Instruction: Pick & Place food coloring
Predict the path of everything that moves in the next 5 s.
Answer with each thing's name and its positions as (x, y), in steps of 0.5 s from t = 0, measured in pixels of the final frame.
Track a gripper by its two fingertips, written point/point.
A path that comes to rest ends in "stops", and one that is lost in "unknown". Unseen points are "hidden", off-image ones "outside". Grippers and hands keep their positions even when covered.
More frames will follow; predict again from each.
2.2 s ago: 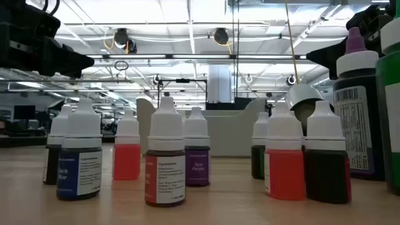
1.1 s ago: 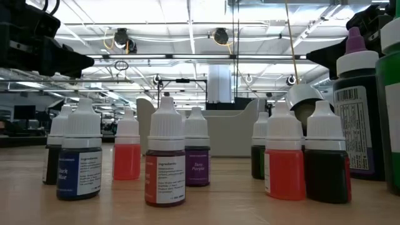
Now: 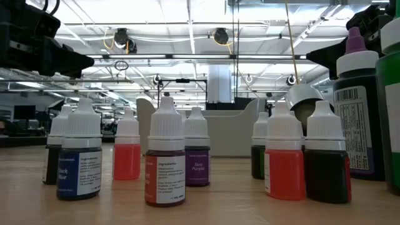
robot's left gripper: (94, 62)/(92, 61) (94, 62)/(92, 62) (94, 62)/(92, 62) (95, 62)/(93, 61) (96, 59)/(94, 57) (99, 58)/(97, 57) (100, 60)/(98, 58) (100, 60)/(99, 59) (103, 63)/(102, 61) stops
robot's right gripper: (310, 72)/(310, 72) (310, 72)/(310, 72) (310, 72)/(310, 72) (310, 71)/(310, 71) (313, 39)/(313, 39) outside outside outside outside outside outside

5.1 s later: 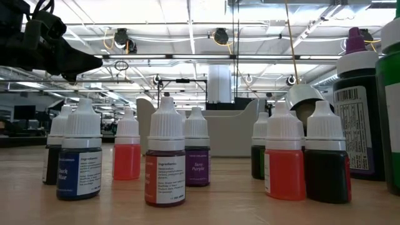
large black food coloring bottle: hidden hidden hidden hidden hidden (194, 14) (170, 65) (163, 96) (162, 111) (162, 115) (162, 119)
robot's right gripper: outside outside outside outside outside outside (159, 52)/(161, 57) (158, 82)/(162, 84) (158, 106)/(162, 107) (156, 109)/(160, 110) (153, 99)/(159, 101)

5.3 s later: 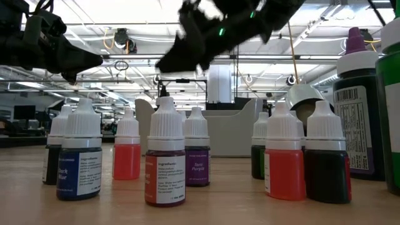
large blue food coloring bottle: hidden hidden hidden hidden hidden hidden hidden hidden (287, 3) (219, 17) (175, 57)
robot's right gripper: (155, 64)/(162, 68) outside outside outside/(350, 34) outside/(363, 60) outside/(364, 88) outside/(374, 88) (394, 34)/(367, 46) outside outside (170, 42)/(172, 47)

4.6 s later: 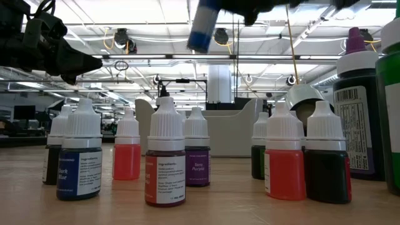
large blue food coloring bottle: (205, 20) (167, 66) (161, 97) (160, 114) (159, 115) (159, 116) (158, 116) (159, 118) stops
robot's right gripper: outside/(202, 5) (160, 50)/(163, 55) (153, 83)/(157, 85) (152, 100)/(156, 102) (149, 107)/(153, 108) (149, 112)/(155, 114) (148, 111)/(155, 113) (146, 108)/(155, 111) (149, 104)/(157, 107) (153, 56)/(160, 64) outside

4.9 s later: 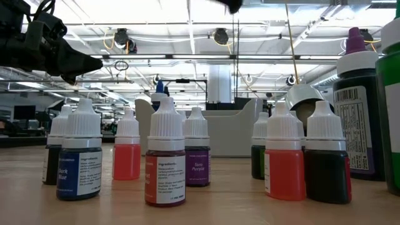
large purple food coloring bottle: (359, 112) (359, 112) (359, 112) (352, 113) (345, 113) (338, 113) (331, 113) (325, 113) (325, 113) (325, 113) (323, 98)
robot's right gripper: outside outside (360, 9)/(325, 30) (356, 35)/(309, 58) (368, 49)/(312, 72) (328, 62)/(291, 78) (336, 57)/(294, 77) (342, 56)/(297, 81) (332, 62)/(294, 83) (323, 75)/(286, 92) (313, 81)/(294, 89)

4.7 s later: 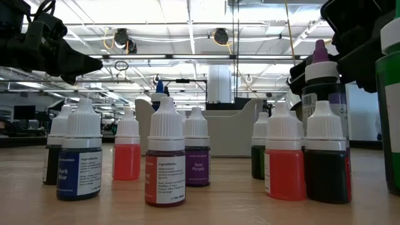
large purple food coloring bottle: (325, 113) (322, 88) (234, 21) (204, 72) (191, 104) (189, 114) (182, 119) stops
robot's right gripper: (323, 80)/(288, 95) (306, 47)/(288, 59) outside/(222, 2) (189, 57)/(191, 62) (180, 92)/(183, 95) (178, 94)/(181, 98) (170, 111)/(174, 113) (168, 109)/(172, 111) (166, 86)/(172, 91) outside/(205, 8) outside

